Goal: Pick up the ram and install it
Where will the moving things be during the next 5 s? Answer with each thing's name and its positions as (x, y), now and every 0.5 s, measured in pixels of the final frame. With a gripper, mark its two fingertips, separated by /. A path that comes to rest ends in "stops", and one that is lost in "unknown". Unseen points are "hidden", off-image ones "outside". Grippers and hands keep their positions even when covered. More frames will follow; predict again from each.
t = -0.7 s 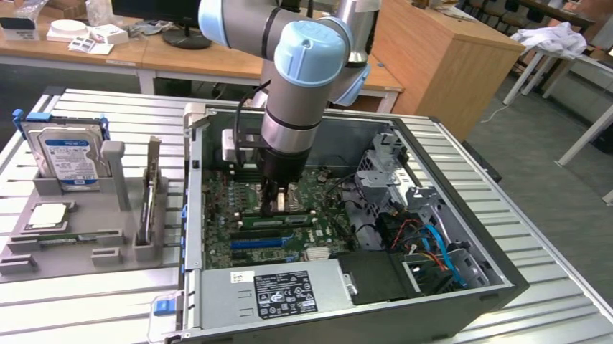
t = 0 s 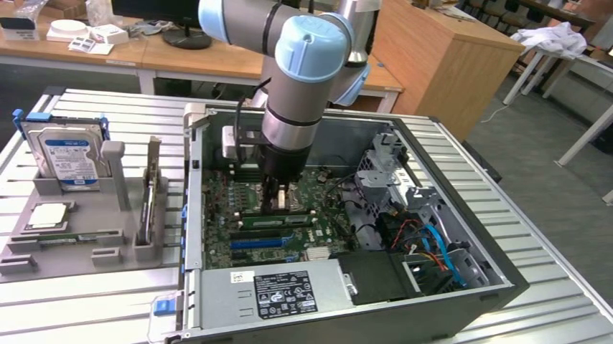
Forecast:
gripper: (265, 214)/(265, 214) (267, 209)/(267, 209) (268, 203)/(268, 203) (269, 197)/(269, 197) (270, 191)/(270, 191) (271, 185)/(271, 185) (273, 177)/(273, 178) (274, 172)/(274, 172) (275, 167)/(275, 168) stops

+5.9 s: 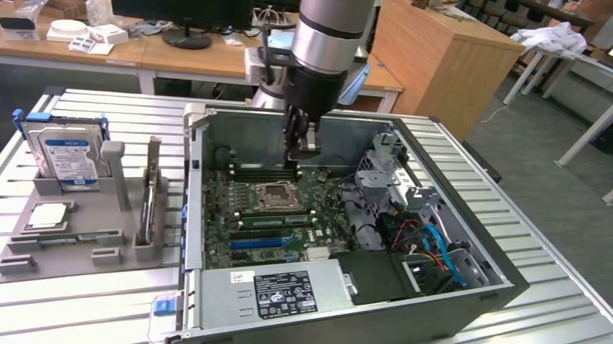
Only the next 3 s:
gripper: (287, 167)/(287, 167) (296, 167)/(296, 167) (298, 167)/(298, 167) (298, 165)/(298, 165) (299, 162)/(299, 162) stops

